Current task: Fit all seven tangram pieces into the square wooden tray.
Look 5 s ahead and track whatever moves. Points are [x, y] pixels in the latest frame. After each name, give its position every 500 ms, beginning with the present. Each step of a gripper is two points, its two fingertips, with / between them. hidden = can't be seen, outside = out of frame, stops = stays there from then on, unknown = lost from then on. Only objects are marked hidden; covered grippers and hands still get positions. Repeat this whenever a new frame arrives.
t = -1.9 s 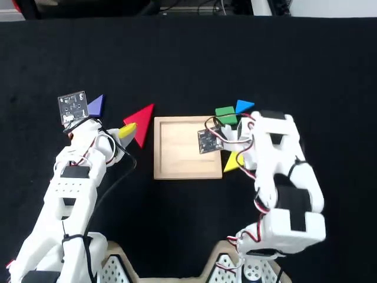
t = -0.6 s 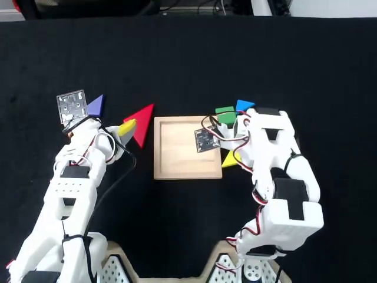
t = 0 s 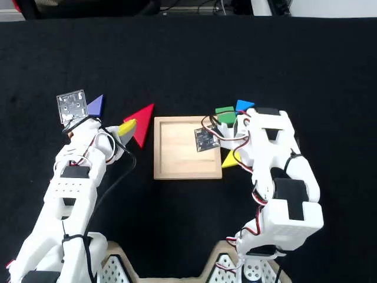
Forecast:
large yellow triangle: [244, 156] [246, 154] [233, 147] [201, 147] [183, 157] [183, 154] [183, 155] [183, 155] [183, 155] [185, 159] [186, 162]
right gripper: [242, 143]/[247, 164] [244, 141]/[249, 162] [230, 134]/[234, 155] [200, 135]/[202, 156] [181, 144]/[184, 166] [181, 141]/[183, 163] [182, 142]/[184, 167] [185, 133]/[188, 147] [188, 138]/[191, 145] [188, 142]/[191, 149] [187, 146]/[190, 152]

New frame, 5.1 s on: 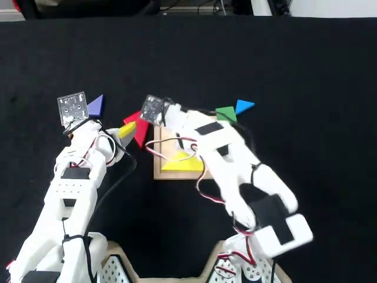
left gripper: [96, 133]/[135, 124] [96, 133]/[135, 124] [96, 133]/[136, 124] [98, 133]/[138, 126] [99, 134]/[139, 128] [100, 137]/[140, 132] [100, 138]/[140, 133] [100, 138]/[140, 133] [107, 130]/[143, 129] [116, 120]/[148, 124] [121, 116]/[151, 123]
right gripper: [187, 147]/[190, 153] [186, 150]/[189, 156] [189, 144]/[193, 149] [198, 138]/[197, 142] [196, 144]/[192, 148] [189, 151]/[186, 155] [188, 156]/[184, 160] [188, 157]/[184, 161] [202, 150]/[197, 153] [219, 141]/[214, 143] [226, 137]/[220, 139]

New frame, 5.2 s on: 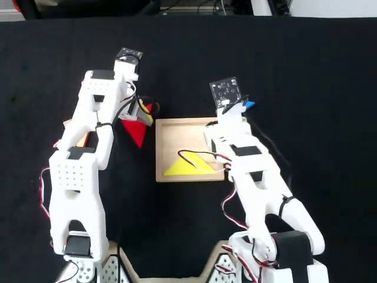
large red triangle: [138, 124] [136, 123] [133, 123] [127, 126] [123, 129] [123, 129] [123, 129] [124, 128] [123, 143] [120, 148] [120, 148]
left gripper: [122, 117]/[151, 124] [121, 116]/[150, 124] [117, 118]/[146, 124] [110, 118]/[134, 127] [106, 117]/[123, 128] [111, 112]/[119, 117] [114, 111]/[119, 113] [129, 118]/[134, 120] [131, 137]/[141, 144] [110, 153]/[124, 156] [88, 150]/[97, 150]

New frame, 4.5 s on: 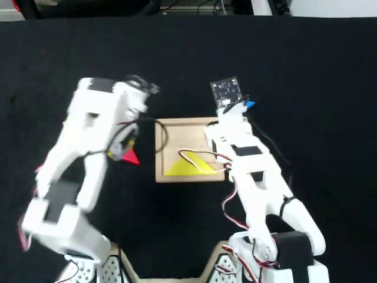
large red triangle: [120, 148] [120, 148] [120, 148] [123, 147] [124, 147] [124, 147] [126, 145] [133, 147] stops
left gripper: [110, 153]/[124, 156] [88, 150]/[97, 150] [86, 150]/[92, 150] [95, 144]/[101, 144] [112, 133]/[118, 134] [97, 131]/[103, 131] [102, 135]/[108, 135] [117, 124]/[123, 124] [120, 130]/[135, 132] [121, 141]/[145, 145] [121, 147]/[153, 154]

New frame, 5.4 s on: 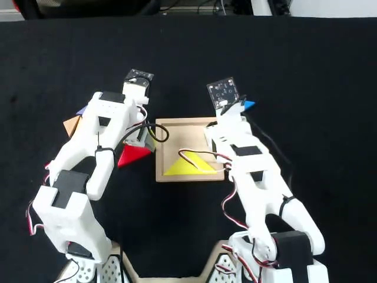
large red triangle: [135, 147] [136, 145] [125, 143] [122, 142] [120, 141] [120, 140] [120, 140] [117, 140] stops
left gripper: [123, 143]/[153, 152] [124, 143]/[153, 153] [112, 141]/[143, 149] [111, 140]/[140, 150] [109, 139]/[131, 142] [112, 134]/[131, 134] [109, 132]/[144, 141] [103, 136]/[135, 147] [103, 140]/[141, 150] [103, 138]/[141, 147] [103, 135]/[138, 146]

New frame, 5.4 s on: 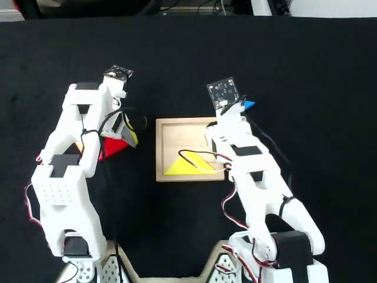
left gripper: [103, 133]/[135, 146] [103, 134]/[136, 143] [103, 134]/[137, 141] [103, 134]/[136, 142] [103, 134]/[135, 143] [105, 131]/[131, 143] [95, 136]/[123, 156] [93, 141]/[118, 157] [95, 143]/[119, 165] [96, 145]/[119, 170] [97, 145]/[120, 170]
right gripper: [226, 137]/[220, 139] [226, 137]/[220, 139] [226, 137]/[220, 139] [226, 137]/[220, 139] [226, 137]/[220, 139] [226, 137]/[220, 139] [226, 137]/[220, 139] [218, 139]/[213, 141] stops

